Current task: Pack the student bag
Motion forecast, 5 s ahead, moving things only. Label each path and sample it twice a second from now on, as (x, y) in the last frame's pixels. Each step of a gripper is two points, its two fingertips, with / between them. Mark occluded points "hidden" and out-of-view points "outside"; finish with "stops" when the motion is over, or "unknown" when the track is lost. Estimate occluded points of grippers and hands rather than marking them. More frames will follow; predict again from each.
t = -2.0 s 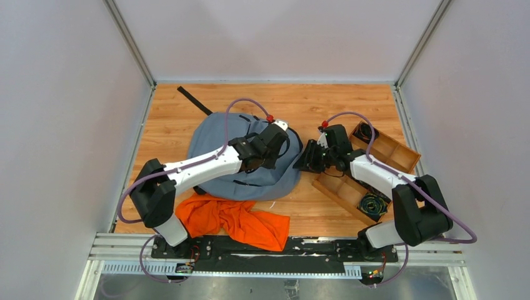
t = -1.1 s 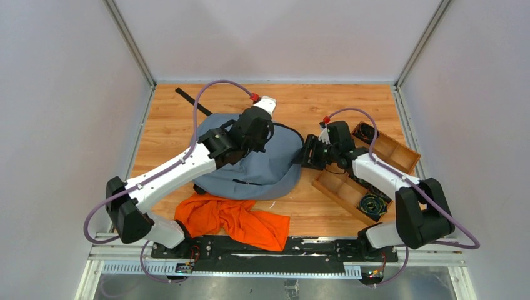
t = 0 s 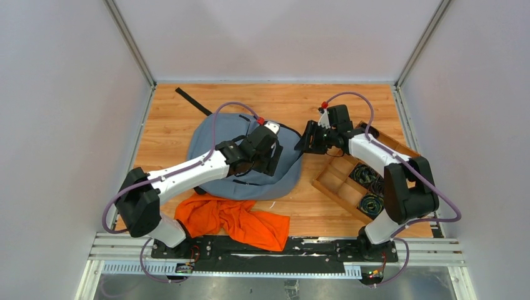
blue-grey backpack: (245, 157) (245, 157) (243, 155) (251, 145) (260, 136) stops
robot's left gripper: (256, 160)/(273, 167) (253, 158)/(266, 163) (256, 156)/(256, 156) (250, 136)/(250, 136) (265, 115)/(266, 116) (243, 130)/(263, 137) (240, 152)/(256, 155) (246, 154)/(258, 154) (253, 154)/(254, 154) (256, 154)/(256, 154) (270, 159)/(270, 159)
robot's right gripper: (296, 148)/(303, 150) (293, 141)/(293, 141) (288, 133)/(288, 133) (290, 130)/(290, 130) (296, 125)/(297, 125) (305, 120)/(317, 123) (315, 133)/(327, 135) (317, 138)/(329, 140) (313, 140)/(324, 141) (311, 141)/(322, 143) (305, 142)/(316, 144)

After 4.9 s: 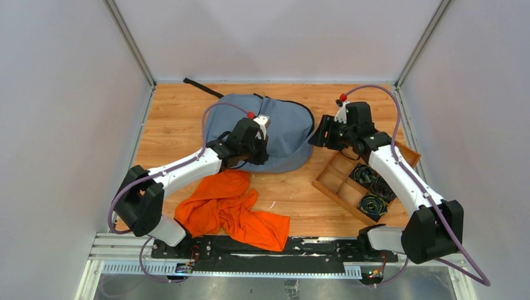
robot's left gripper: (268, 158)/(268, 158) (273, 160)/(273, 160) (273, 159)/(274, 160) (259, 147)/(268, 151) (253, 160)/(262, 160) (250, 157)/(259, 157) (249, 157)/(259, 157) (247, 163)/(258, 162) (238, 163)/(248, 161) (241, 163)/(251, 162) (243, 163)/(253, 161)
robot's right gripper: (309, 141)/(319, 143) (287, 150)/(296, 151) (288, 148)/(297, 149) (284, 145)/(294, 145) (274, 158)/(285, 158) (269, 157)/(269, 157) (269, 151)/(269, 151) (272, 161)/(281, 162) (265, 163)/(275, 164) (263, 155)/(273, 157) (265, 151)/(271, 153)

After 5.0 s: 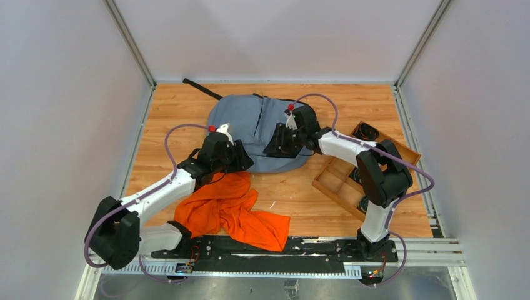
robot's left gripper: (243, 163)/(253, 161) (244, 164)/(254, 162) (246, 164)/(260, 160) (248, 160)/(262, 154) (243, 163)/(255, 152) (248, 160)/(256, 150) (249, 151)/(249, 151) (226, 147)/(226, 147) (230, 131)/(230, 131) (220, 125)/(236, 115) (245, 158)/(262, 149)
robot's right gripper: (265, 151)/(271, 153) (269, 150)/(269, 150) (270, 148)/(270, 148) (269, 153)/(269, 153) (268, 153)/(268, 153) (265, 155)/(265, 155) (270, 155)/(270, 155) (296, 150)/(296, 150) (301, 145)/(301, 145) (284, 162)/(284, 162) (282, 158)/(282, 158)

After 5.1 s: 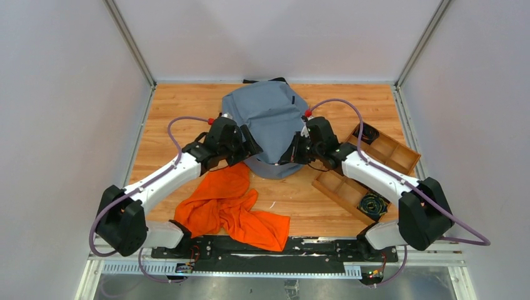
blue-grey backpack: (267, 128) (262, 128) (257, 128) (253, 128) (253, 129) (254, 130) (255, 132) (255, 132) (260, 127) (265, 123) (268, 119)
robot's left gripper: (245, 159)/(262, 149) (247, 156)/(247, 156) (216, 149)/(216, 149) (237, 142)/(256, 145) (275, 149)/(289, 165) (278, 156)/(281, 159) (267, 162)/(268, 163) (259, 167)/(259, 167) (270, 162)/(271, 163) (250, 110)/(270, 114) (200, 154)/(222, 152)
robot's right gripper: (282, 158)/(282, 158) (292, 155)/(292, 155) (303, 147)/(303, 147) (302, 147)/(302, 147) (302, 147)/(302, 147) (302, 147)/(302, 147) (306, 138)/(306, 138) (300, 129)/(300, 129) (300, 115)/(300, 115) (327, 87)/(343, 95) (347, 140)/(369, 147)

